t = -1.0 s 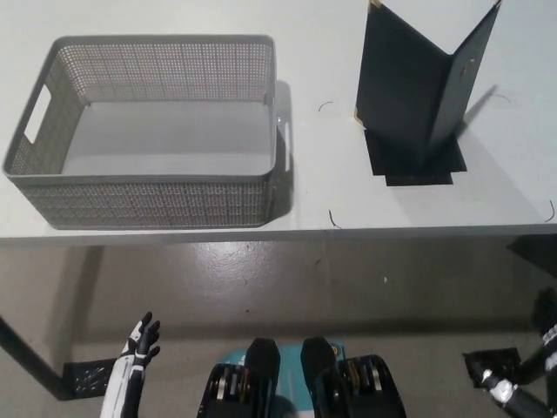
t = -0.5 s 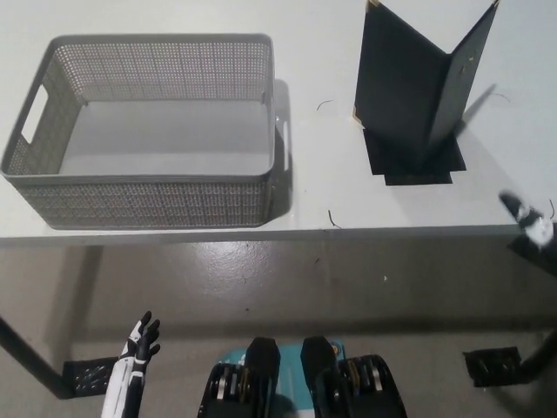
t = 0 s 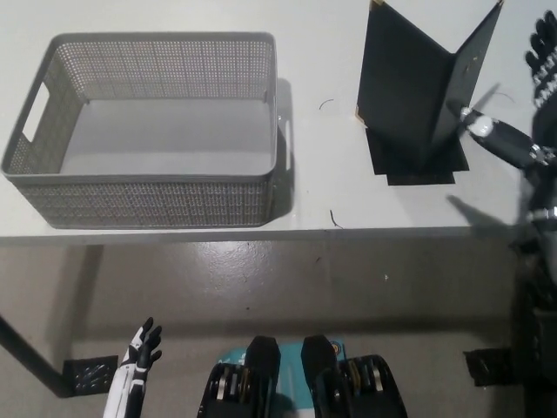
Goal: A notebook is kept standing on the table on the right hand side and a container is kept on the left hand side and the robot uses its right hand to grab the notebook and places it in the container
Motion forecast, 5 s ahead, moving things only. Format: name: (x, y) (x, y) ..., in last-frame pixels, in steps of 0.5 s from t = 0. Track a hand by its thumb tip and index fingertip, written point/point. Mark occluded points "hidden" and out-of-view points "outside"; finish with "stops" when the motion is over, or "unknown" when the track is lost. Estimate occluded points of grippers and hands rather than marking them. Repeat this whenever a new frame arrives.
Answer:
black notebook with gold corners: (426, 86) (418, 82) (406, 77) (423, 38) (374, 9) (225, 27) (191, 106) (186, 175) (189, 168) (186, 169) (183, 172)
left robot hand: (146, 343)/(151, 318) (145, 351)/(153, 324) (148, 359)/(156, 331) (156, 365)/(166, 337) (156, 371)/(167, 343) (158, 373)/(169, 344) (162, 372)/(172, 343) (163, 373)/(173, 344) (163, 374)/(172, 345) (162, 369)/(172, 340) (161, 361)/(171, 333)
right robot hand: (449, 104)/(550, 12) (390, 125)/(457, 68) (383, 104)/(428, 68) (411, 26)/(451, 11) (368, 0)/(411, 0) (209, 6)/(251, 0) (170, 28)/(220, 0) (157, 33)/(225, 0) outside (432, 219)/(504, 116) (450, 362)/(520, 278)

